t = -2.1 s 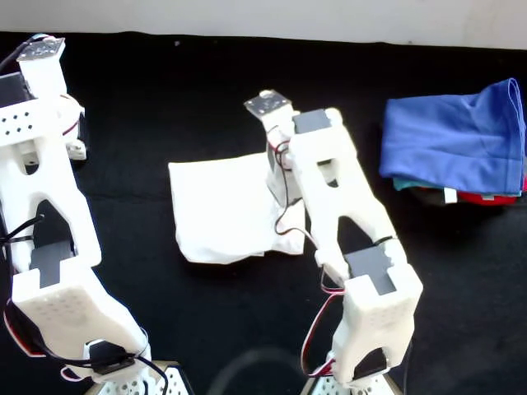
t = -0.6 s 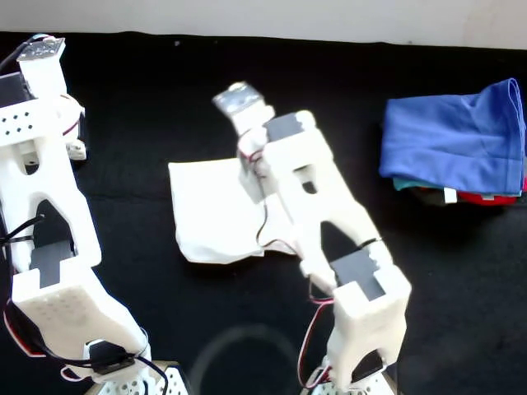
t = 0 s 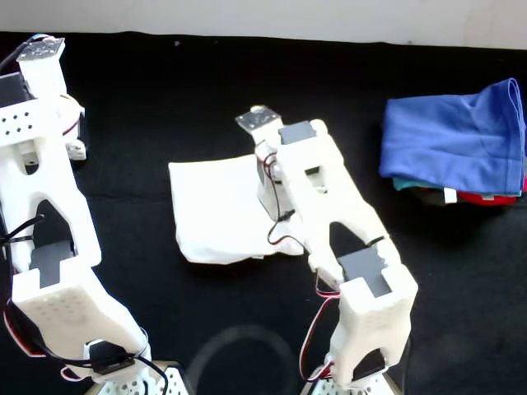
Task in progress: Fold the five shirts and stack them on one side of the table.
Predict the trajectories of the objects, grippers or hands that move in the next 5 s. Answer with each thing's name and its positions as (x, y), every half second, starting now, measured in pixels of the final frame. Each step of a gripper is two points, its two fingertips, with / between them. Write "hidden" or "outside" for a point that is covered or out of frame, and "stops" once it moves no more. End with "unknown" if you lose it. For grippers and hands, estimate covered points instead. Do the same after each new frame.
folded white shirt: (237, 207) (242, 206) (246, 206) (245, 209) (244, 208) (244, 202) (243, 195) (242, 196) (242, 199) stops
left gripper: (80, 165)/(72, 166) (80, 165)/(72, 166) (80, 165)/(72, 166) (95, 167)/(87, 167) (126, 170)/(118, 170) (126, 170)/(118, 170) (126, 170)/(118, 170) (148, 191)/(140, 189) (175, 216)/(168, 213) (203, 241)/(195, 238) (184, 227)/(176, 224)
right gripper: (284, 219)/(300, 211) (302, 213)/(310, 209) (311, 199)/(323, 195) (304, 185)/(321, 179) (293, 173)/(311, 167) (291, 163)/(305, 158) (289, 152)/(299, 149) (289, 154)/(298, 151) (290, 158)/(299, 156) (290, 163)/(300, 160) (291, 160)/(309, 155)

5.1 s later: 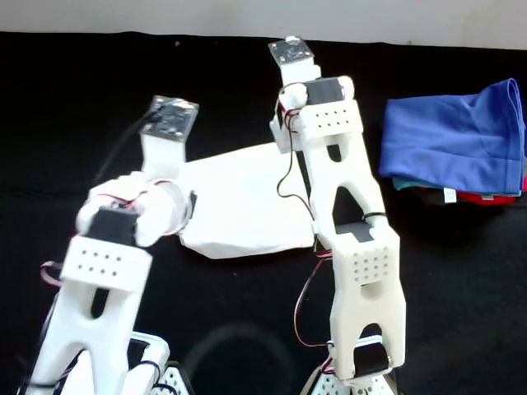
folded white shirt: (241, 201) (240, 202) (239, 204) (255, 198) (341, 157) (421, 136) (451, 143) (462, 146) stops
left gripper: (180, 224)/(172, 221) (140, 235)/(132, 234) (130, 235)/(122, 235) (130, 235)/(122, 235) (134, 228)/(126, 228) (146, 214)/(137, 214) (156, 209)/(148, 208) (156, 209)/(148, 208) (156, 209)/(148, 208) (132, 211)/(124, 211) (108, 214)/(100, 214)
right gripper: (291, 159)/(310, 154) (271, 175)/(307, 170) (268, 196)/(295, 191) (291, 190)/(300, 188) (362, 148)/(370, 147) (438, 132)/(446, 132) (485, 141)/(494, 141) (495, 151)/(503, 150) (493, 151)/(503, 150) (494, 145)/(506, 146) (495, 140)/(509, 142)

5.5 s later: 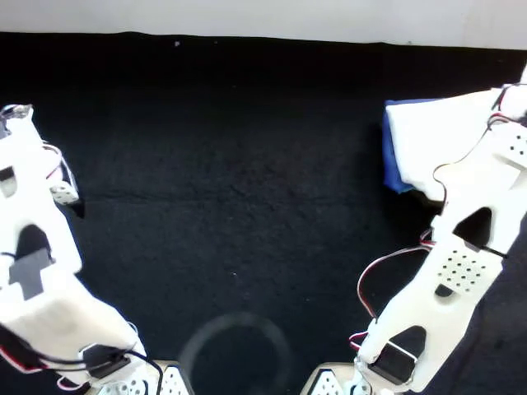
left gripper: (83, 216)/(76, 217) (109, 229)/(101, 230) (111, 226)/(103, 227) (126, 223)/(118, 223) (141, 253)/(133, 251) (158, 270)/(150, 267) (168, 281)/(159, 279) (170, 290)/(161, 289) (170, 293)/(161, 292) (170, 293)/(161, 293) (168, 299)/(159, 298)
right gripper: (497, 134)/(512, 138) (489, 124)/(509, 130) (492, 138)/(511, 143) (488, 126)/(502, 132) (439, 166)/(449, 169) (392, 228)/(401, 229) (358, 266)/(366, 267) (339, 277)/(347, 278) (328, 290)/(337, 290) stops

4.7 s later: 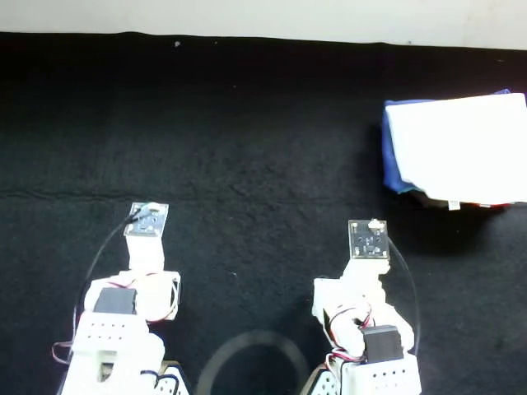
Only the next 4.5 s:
right gripper: (330, 290)/(338, 290) (330, 290)/(338, 290) (349, 294)/(358, 296) stops

